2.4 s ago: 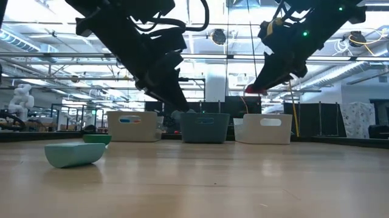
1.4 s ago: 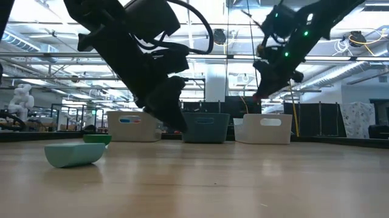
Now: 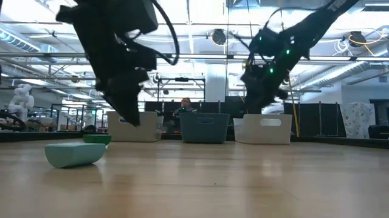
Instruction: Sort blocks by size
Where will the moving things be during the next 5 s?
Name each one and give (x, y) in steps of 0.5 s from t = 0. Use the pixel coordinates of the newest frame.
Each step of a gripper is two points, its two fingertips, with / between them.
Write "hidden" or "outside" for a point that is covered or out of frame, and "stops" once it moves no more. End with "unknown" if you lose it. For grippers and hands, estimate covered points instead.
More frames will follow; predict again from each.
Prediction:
dark green half-round block: (97, 140) (97, 140) (98, 141) (100, 141) (116, 138) (143, 128) (168, 108) (183, 85) (191, 69) stops
robot's left gripper: (131, 123)/(136, 126) (96, 129)/(100, 132) (93, 130)/(100, 135) (96, 143)/(100, 148) (114, 143)/(117, 145) (141, 136)/(145, 134) (175, 112)/(178, 105) (183, 102)/(185, 92) (197, 80)/(197, 67) (199, 76)/(199, 62) (198, 76)/(197, 63)
robot's right gripper: (244, 111)/(251, 112) (241, 97)/(247, 99) (241, 97)/(247, 99) (239, 95)/(244, 97) (237, 91)/(241, 93) (239, 84)/(239, 84) (250, 69)/(242, 70) (248, 64)/(233, 61) (219, 65)/(206, 49) (196, 79)/(184, 59) (192, 75)/(187, 66)

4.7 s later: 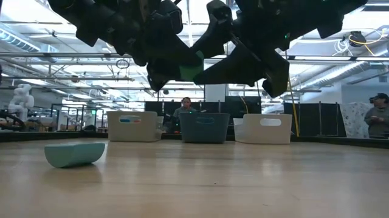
dark green half-round block: (191, 67) (191, 68) (212, 70) (238, 92) (254, 106) hidden hidden hidden hidden hidden hidden
robot's left gripper: (198, 76)/(198, 63) (199, 75)/(198, 62) (201, 82)/(203, 68) (200, 86)/(203, 75) (195, 92)/(199, 82) (186, 104)/(189, 98) (184, 102)/(187, 96) (90, 114)/(84, 110) outside outside outside
robot's right gripper: (195, 79)/(185, 61) (192, 75)/(188, 68) (211, 76)/(208, 72) (242, 81)/(244, 79) (257, 120)/(260, 120) (259, 129)/(262, 128) (255, 119)/(260, 119) (238, 72)/(241, 74) (228, 50)/(230, 52) stops

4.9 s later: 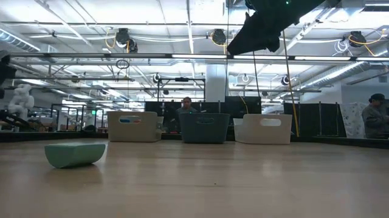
mint green half-round block: hidden hidden (6, 134) (85, 125) (164, 116) (200, 107) (206, 100) (221, 88) (254, 56) (258, 62) hidden
robot's left gripper: outside outside (2, 143)/outside (126, 105)/(118, 97) (184, 123)/(178, 116) (213, 105)/(208, 94) (215, 103)/(210, 90) (222, 100)/(218, 87) (219, 109)/(217, 98) (219, 112)/(217, 102) (214, 119)/(213, 110)
robot's right gripper: (228, 50)/(231, 53) (230, 51)/(232, 54) (245, 42)/(242, 43) (214, 63)/(209, 59) (202, 85)/(191, 71) (207, 112)/(195, 96) (203, 107)/(200, 102) (220, 97)/(216, 94) (250, 64)/(247, 63) (254, 66)/(253, 65) (256, 96)/(257, 95)

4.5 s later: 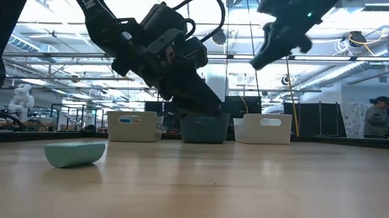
mint green half-round block: (74, 154) (74, 154) (74, 154) (74, 154) (74, 154) (74, 154) (74, 154) (74, 154) (113, 135) (162, 112) (211, 88)
robot's left gripper: (219, 112)/(217, 102) (214, 119)/(213, 110) (215, 121)/(216, 113) (209, 129)/(209, 122) (206, 132)/(209, 130) (165, 134)/(165, 131) (92, 115)/(64, 110) (96, 151)/(30, 158) (84, 161)/(55, 165) (147, 142)/(134, 142) (210, 98)/(204, 90)
robot's right gripper: (254, 66)/(253, 65) (256, 96)/(257, 95) (255, 121)/(256, 120) (253, 128)/(255, 127) (247, 104)/(252, 103) (252, 84)/(255, 85) (248, 69)/(251, 71) (245, 64)/(246, 67) (247, 66)/(247, 69) (240, 87)/(231, 81) (224, 103)/(213, 89)

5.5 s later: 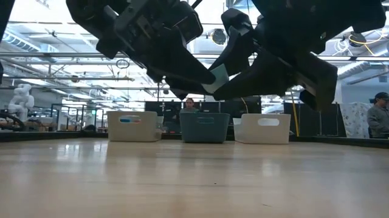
mint green half-round block: (215, 79) (211, 80) (227, 83) (242, 90) (253, 108) hidden hidden hidden hidden hidden hidden
robot's left gripper: (216, 88)/(211, 78) (216, 92)/(209, 72) (201, 120)/(205, 117) (200, 119)/(204, 117) (200, 120)/(203, 117) (199, 120)/(202, 117) (199, 120)/(203, 117) (199, 120)/(202, 117) (199, 119)/(203, 117) stops
robot's right gripper: (215, 96)/(206, 83) (210, 90)/(207, 87) (231, 109)/(230, 107) (241, 91)/(242, 90) (252, 113)/(253, 112) (253, 123)/(255, 123) (253, 129)/(257, 129) (248, 119)/(254, 119) (249, 87)/(253, 90) (277, 72)/(274, 79) (325, 81)/(318, 89)

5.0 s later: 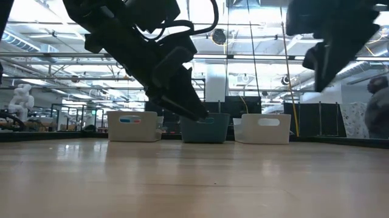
blue block: hidden hidden hidden hidden hidden hidden hidden (359, 84) (321, 86) (273, 88) hidden
robot's left gripper: (197, 119)/(205, 115) (197, 119)/(207, 114) (196, 117)/(206, 112) (194, 115)/(205, 110) (194, 114)/(205, 110) (194, 114)/(205, 110) (194, 114)/(205, 110) (194, 114)/(205, 110) (194, 116)/(205, 114) (200, 131)/(211, 132) (203, 127)/(214, 129)
robot's right gripper: (325, 81)/(318, 89) outside/(380, 102) outside outside outside outside outside outside/(385, 116) (259, 27)/(250, 36) (238, 71)/(242, 73) (256, 118)/(259, 117)

